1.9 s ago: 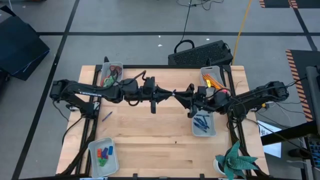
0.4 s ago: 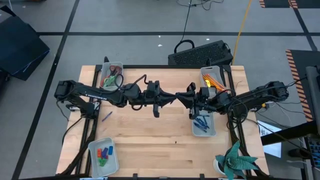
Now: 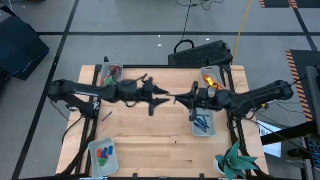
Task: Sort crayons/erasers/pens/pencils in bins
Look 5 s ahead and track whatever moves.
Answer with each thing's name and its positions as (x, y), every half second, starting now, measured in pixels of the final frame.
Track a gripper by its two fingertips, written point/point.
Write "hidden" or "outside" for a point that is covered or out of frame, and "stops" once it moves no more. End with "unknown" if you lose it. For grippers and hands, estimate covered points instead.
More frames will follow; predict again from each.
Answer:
blue pen: (175, 99) (200, 123) (203, 128) (206, 128) (210, 127) (210, 128) (210, 128) (210, 128) (210, 128) hidden hidden
blue pen: hidden (190, 107) (190, 107) (190, 107) (190, 107) (190, 107) (191, 107) (190, 106) (192, 110) (202, 121) (205, 125)
gray plastic bin of blue pens: (203, 121) (203, 121) (204, 121) (206, 124) (209, 128) stops
robot's left gripper: (170, 93)/(171, 99) (146, 72)/(149, 78) (158, 82)/(161, 87) (156, 78)/(159, 83) (150, 80)/(154, 85) (149, 75)/(153, 80) (147, 73)/(151, 78) (140, 70)/(143, 76) (133, 85)/(136, 89) (138, 100)/(138, 106) (137, 105)/(137, 111)
robot's right gripper: (175, 97)/(175, 96) (197, 108)/(197, 108) (201, 121)/(203, 119) (183, 96)/(186, 94) (199, 107)/(201, 106) (188, 101)/(192, 101) (188, 105)/(192, 105) (190, 106)/(190, 106) (187, 108)/(188, 108) (209, 132)/(210, 131) (205, 130)/(209, 129)

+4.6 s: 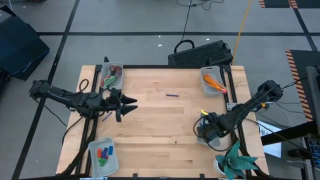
blue pen: (204, 123) (206, 125) (207, 128) (208, 129) (208, 129) (208, 129) (208, 129) (208, 129) hidden hidden (208, 129)
blue pen: (173, 96) (173, 96) (173, 96) (172, 96) (172, 97) (177, 104) (193, 121) (209, 135) (207, 135) (206, 133) (205, 130)
robot's left gripper: (138, 101)/(138, 107) (137, 103)/(137, 109) (137, 92)/(137, 97) (137, 94)/(139, 99) (137, 92)/(139, 98) (136, 91)/(139, 97) (136, 92)/(138, 98) (136, 95)/(138, 99) (121, 106)/(126, 108) (109, 112)/(115, 115) (105, 112)/(109, 116)
robot's right gripper: (210, 131)/(211, 130) (201, 127)/(204, 125) (167, 100)/(168, 95) (170, 97)/(170, 93) (170, 100)/(170, 99) (171, 101)/(171, 100) (192, 125)/(192, 124) (206, 134)/(206, 133) (205, 135)/(201, 131) (185, 123)/(183, 117) (182, 123)/(181, 117)

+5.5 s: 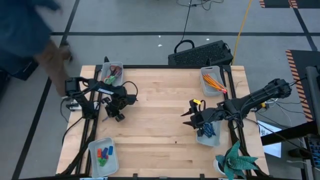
blue pen: (107, 117) (118, 114) (143, 108) (141, 112) (145, 116) (149, 119) (151, 123) (152, 125) (153, 123) (156, 111) (161, 96)
robot's left gripper: (109, 115)/(111, 117) (120, 113)/(120, 113) (149, 103)/(149, 104) (152, 102)/(155, 108) (148, 109)/(151, 114) (148, 111)/(150, 115) (151, 120)/(152, 124) (150, 122)/(152, 126) (152, 124)/(152, 125) (159, 111)/(159, 112) (163, 90)/(163, 92)
robot's right gripper: (182, 122)/(181, 116) (182, 122)/(181, 115) (182, 120)/(180, 114) (182, 120)/(180, 114) (182, 121)/(182, 114) (183, 121)/(182, 114) (183, 121)/(182, 114) (183, 122)/(183, 115) (186, 127)/(184, 120) (176, 122)/(175, 116) (171, 87)/(173, 78)

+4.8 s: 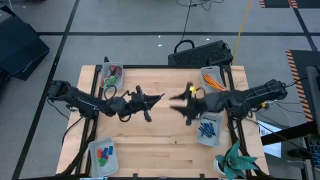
blue pen: (159, 98) (163, 93) (165, 89) (164, 88) (164, 87) (174, 89) (186, 94) (197, 107) (208, 120) (217, 130) (217, 130)
robot's left gripper: (161, 97)/(161, 98) (165, 83)/(165, 84) (166, 86)/(166, 87) (164, 84)/(164, 86) (164, 85)/(165, 86) (165, 83)/(165, 85) (142, 83)/(144, 91) (133, 96)/(135, 100) (135, 107)/(135, 111) (131, 106)/(131, 111) (131, 100)/(132, 104)
robot's right gripper: (169, 107)/(169, 100) (171, 84)/(172, 75) (166, 88)/(167, 79) (166, 86)/(166, 81) (165, 85)/(165, 82) (165, 84)/(165, 83) (187, 93)/(187, 92) (204, 120)/(204, 120) (205, 122)/(209, 120) (201, 121)/(201, 117) (211, 112)/(209, 107)

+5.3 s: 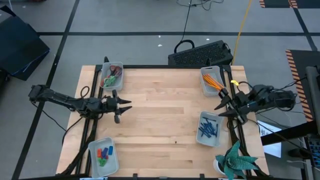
robot's left gripper: (132, 102)/(132, 107) (128, 104)/(129, 109) (123, 113)/(122, 117) (126, 110)/(125, 114) stops
robot's right gripper: (217, 115)/(214, 110) (218, 118)/(215, 113) (209, 119)/(206, 114) (206, 115)/(204, 110) (206, 115)/(204, 110) (206, 115)/(204, 110) (206, 116)/(204, 111) (201, 115)/(200, 110) stops

